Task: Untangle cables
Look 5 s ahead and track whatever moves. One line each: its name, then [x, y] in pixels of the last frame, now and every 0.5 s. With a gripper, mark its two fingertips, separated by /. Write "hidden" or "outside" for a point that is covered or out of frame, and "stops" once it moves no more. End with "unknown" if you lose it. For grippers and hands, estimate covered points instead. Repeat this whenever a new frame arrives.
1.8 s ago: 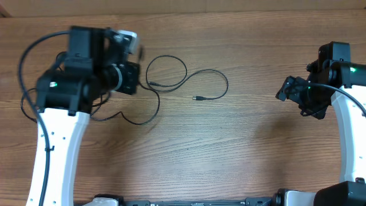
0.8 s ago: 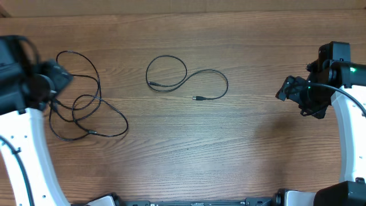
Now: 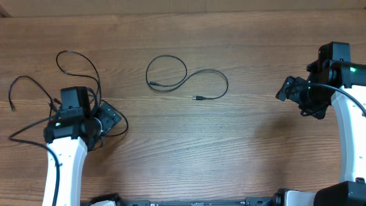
long black cable: [73, 112] [73, 111] [67, 119] [60, 127] [58, 128] [57, 127] [56, 127] [40, 103] [44, 117] stops
robot's left gripper: [94, 136]/[113, 116] [111, 125]/[116, 117] [55, 72]/[55, 72] [3, 88]/[5, 85] [36, 105]/[46, 89] [84, 127]/[96, 116] [104, 119]/[104, 119] outside outside/[4, 63] [141, 53]/[167, 53] [203, 83]/[220, 97]

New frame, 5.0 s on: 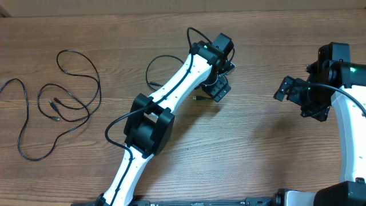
short black USB cable: [185, 79] [184, 79] [184, 79] [183, 79] [181, 79] [180, 80] [180, 80] [180, 80] [175, 79] [161, 101] [143, 133]
robot's left gripper: [203, 83]/[220, 97] [200, 97]/[213, 107] [202, 103]/[212, 109] [196, 107]/[197, 108] [167, 76]/[168, 76] [152, 69]/[168, 72] [161, 89]/[176, 93] [162, 88]/[178, 93] [166, 99]/[166, 99] [132, 65]/[132, 65] [30, 74]/[30, 74]

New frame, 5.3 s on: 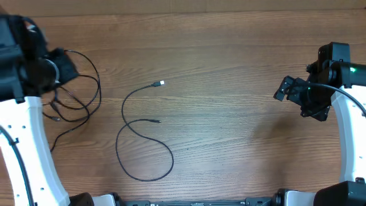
short black USB cable: [143, 133] [143, 133] [143, 133] [143, 133] [143, 133] [132, 117] [107, 99] [70, 100] [60, 105] stops
robot's left gripper: [62, 74]/[75, 66] [114, 115]/[130, 111] [161, 149]/[177, 151] [164, 159]/[180, 161] [168, 159]/[182, 161] [166, 150]/[166, 150] [44, 42]/[45, 42] [12, 40]/[23, 34] [36, 45]/[68, 32] [85, 82]/[117, 71] [95, 113]/[127, 103]
robot's right gripper: [277, 98]/[305, 112] [264, 102]/[290, 113] [263, 101]/[289, 112] [263, 100]/[289, 111] [263, 100]/[289, 111] [263, 100]/[289, 111] [263, 100]/[289, 111] [263, 100]/[289, 111] [263, 101]/[288, 111] [258, 94]/[282, 105] [237, 98]/[265, 102]

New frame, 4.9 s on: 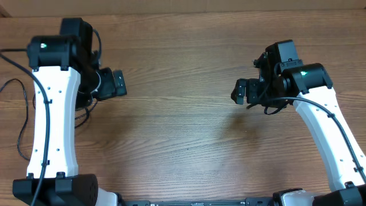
robot's left gripper: [91, 104]/[124, 93] [105, 146]/[136, 138] [111, 137]/[143, 135] [107, 142]/[138, 136] stops
robot's right gripper: [235, 97]/[263, 100] [249, 109]/[279, 115] [265, 115]/[296, 121] [268, 122]/[300, 128] [269, 122]/[300, 128] [269, 122]/[300, 128] [267, 120]/[294, 124] [263, 113]/[289, 108] [255, 117]/[286, 111] [253, 119]/[284, 113] [253, 119]/[284, 113]

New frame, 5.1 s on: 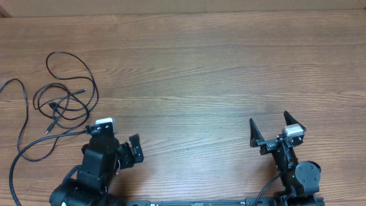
robot's left gripper: [106, 142]/[137, 136] [106, 142]/[137, 136] [99, 143]/[130, 134] [90, 138]/[119, 129] [87, 113]/[119, 112] [93, 121]/[124, 119] stops

